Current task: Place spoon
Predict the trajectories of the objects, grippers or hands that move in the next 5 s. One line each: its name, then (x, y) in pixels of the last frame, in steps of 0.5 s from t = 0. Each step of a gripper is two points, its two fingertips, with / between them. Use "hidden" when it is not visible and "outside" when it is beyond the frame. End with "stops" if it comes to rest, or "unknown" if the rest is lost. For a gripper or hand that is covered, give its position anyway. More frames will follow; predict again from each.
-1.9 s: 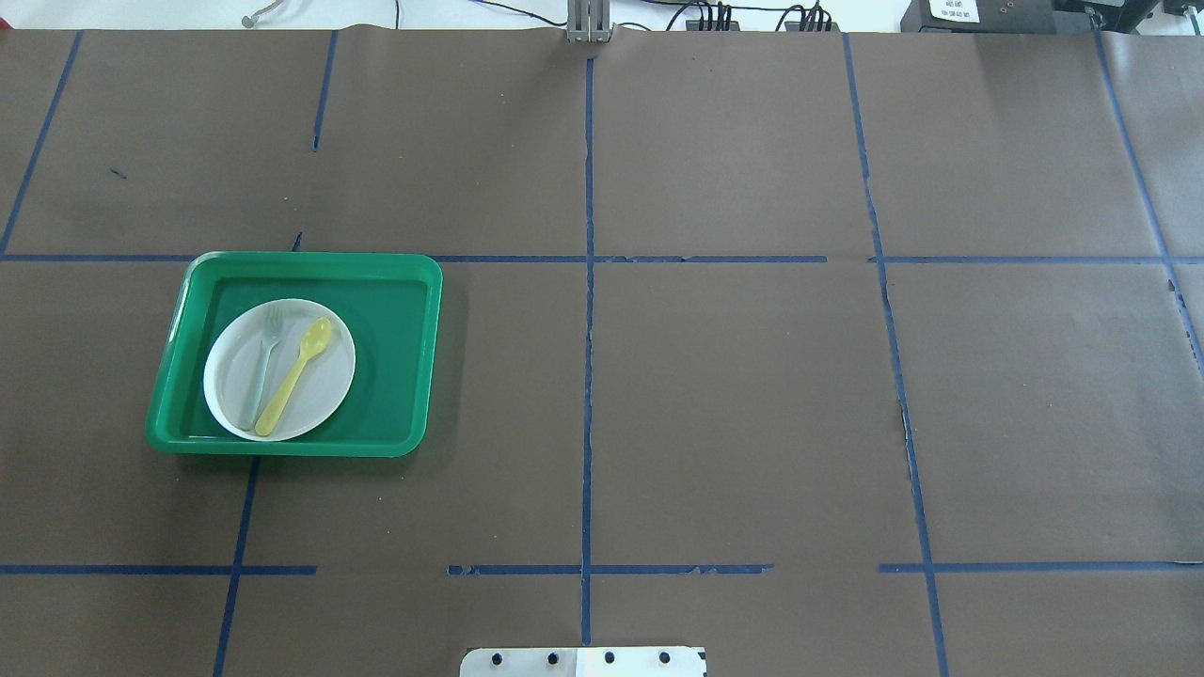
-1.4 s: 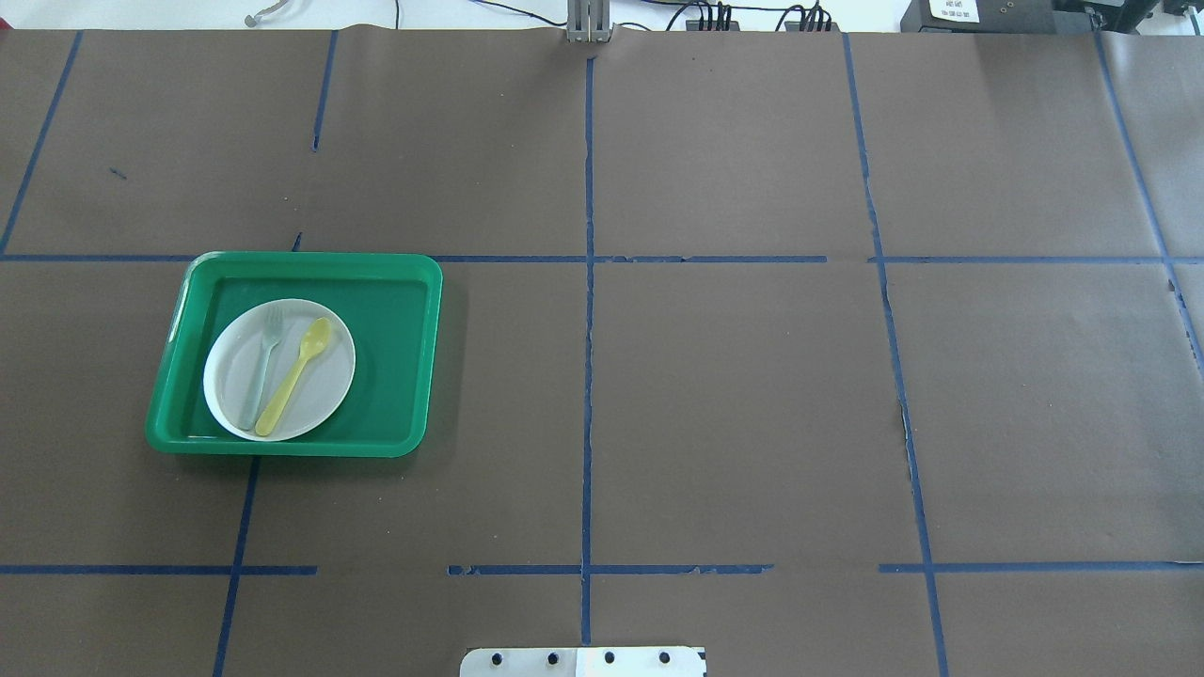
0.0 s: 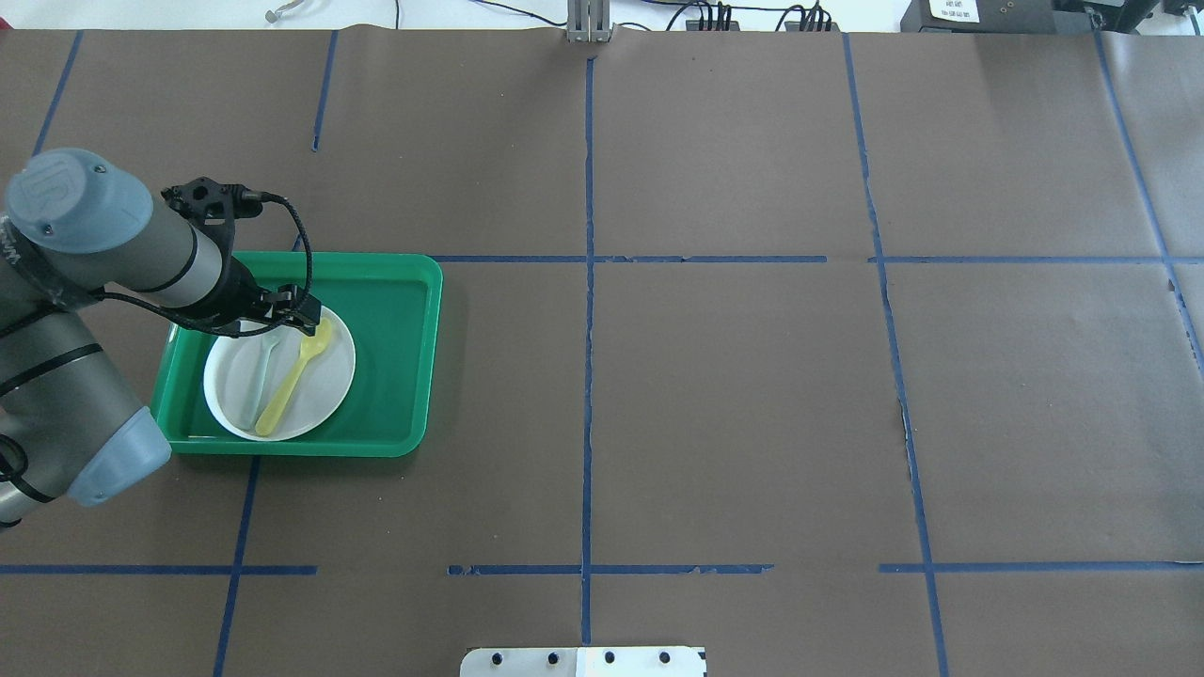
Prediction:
yellow plastic spoon: (297, 372) (297, 372) (297, 372) (299, 372) (303, 372) (302, 370) (304, 361) (333, 348) (371, 345) (381, 357) (386, 364)
robot's left gripper: (241, 331)/(309, 330) (268, 363)/(326, 363) (276, 371)/(328, 372) (279, 372)/(329, 373) (293, 373)/(321, 374) (301, 370)/(312, 371) (295, 360)/(306, 361) (332, 346)/(343, 346) (367, 344)/(379, 344) (376, 357)/(387, 357) (379, 363)/(390, 363)

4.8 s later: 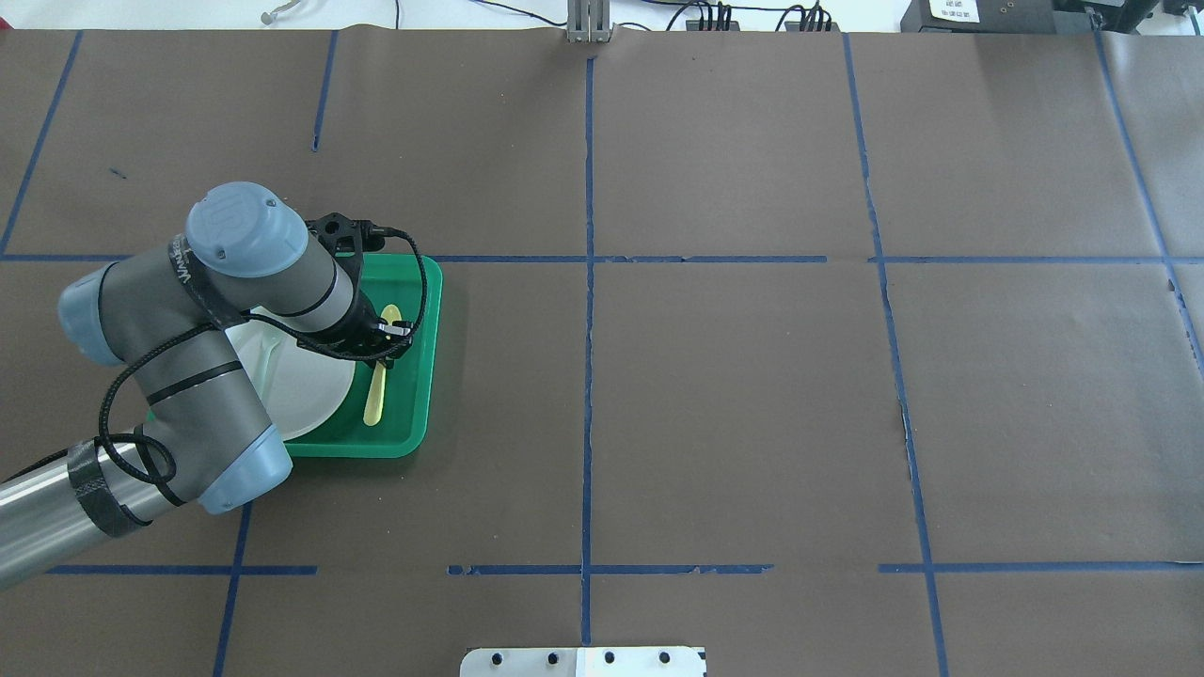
robot's left gripper: (377, 361)/(388, 361) (383, 364)/(394, 364) (382, 364)/(397, 364) (379, 358)/(400, 358) (352, 323)/(380, 322) (243, 220)/(324, 215) (84, 125)/(174, 137) outside outside outside outside

